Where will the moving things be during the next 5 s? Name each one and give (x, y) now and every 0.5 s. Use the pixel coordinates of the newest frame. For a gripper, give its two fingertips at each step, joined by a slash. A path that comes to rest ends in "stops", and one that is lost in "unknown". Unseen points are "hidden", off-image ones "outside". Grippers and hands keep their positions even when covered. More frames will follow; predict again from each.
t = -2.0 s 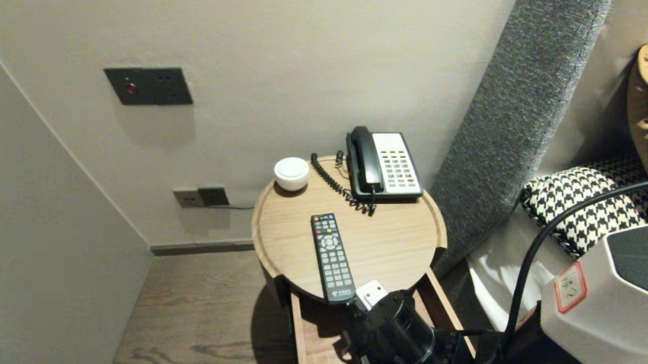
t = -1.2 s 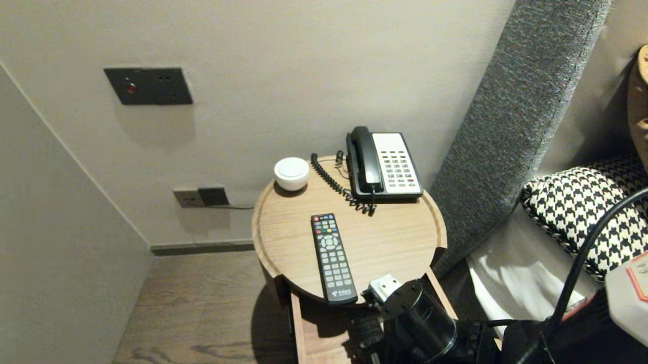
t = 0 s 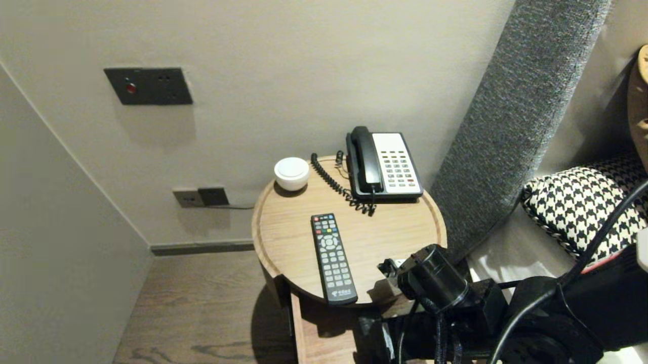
long black remote control: (376, 351) (376, 351) (376, 351) (376, 351) (376, 351) (380, 351) (396, 353) (418, 356) (436, 347) (448, 305) (454, 267)
black robot gripper: (370, 359)/(368, 340) (364, 358)/(366, 338) (362, 358)/(370, 339) (362, 359)/(382, 341) (362, 360)/(388, 345) (369, 358)/(392, 347) (384, 359)/(405, 348) (404, 361)/(424, 349) (420, 348)/(440, 335) (422, 297)/(444, 284) (421, 253)/(445, 240)

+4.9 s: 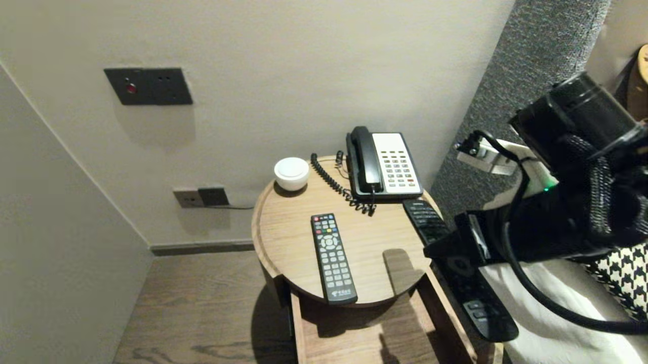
long black remote control: (459, 268) (424, 262) (390, 256) (368, 252) stops
black robot gripper: (424, 253)/(449, 240) (399, 255)/(422, 244) (373, 257)/(395, 248) (356, 258)/(378, 251) (352, 259)/(381, 252) (346, 250)/(378, 242) (379, 236)/(395, 228) (466, 259)/(471, 252) outside outside (497, 361)/(501, 355)

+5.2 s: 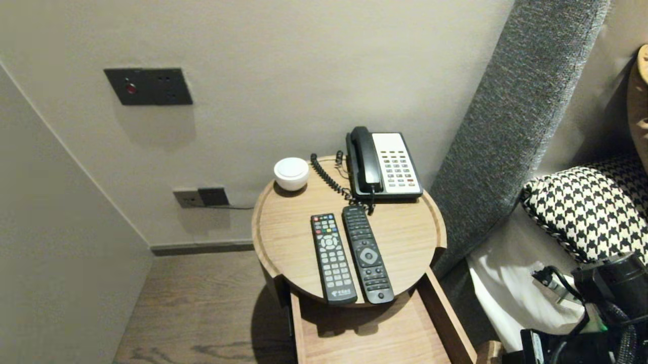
wooden drawer with curved front: (383, 339) (376, 326) (373, 320) (373, 320) (373, 320) (373, 320) (371, 316) (369, 309) hidden hidden (354, 275)
black robot gripper: (497, 361)/(501, 355) (482, 330)/(485, 324) (473, 305)/(477, 299) (486, 321)/(490, 315) (503, 361)/(507, 355) (486, 350)/(489, 343) (471, 334)/(474, 327) (462, 315)/(465, 308) outside outside (460, 295)/(464, 288)

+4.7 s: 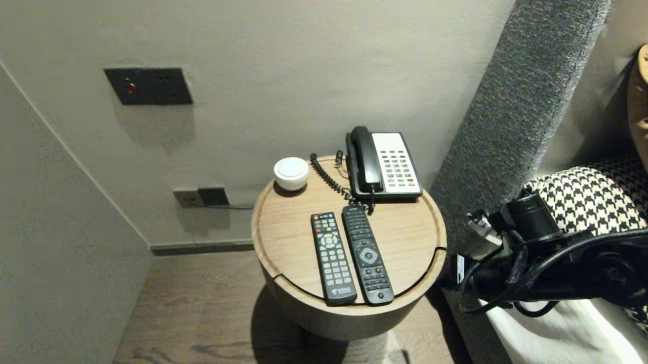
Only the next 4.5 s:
black robot gripper: (440, 282)/(443, 275) (470, 301)/(474, 295) (528, 335)/(533, 328) outside outside outside outside outside outside outside

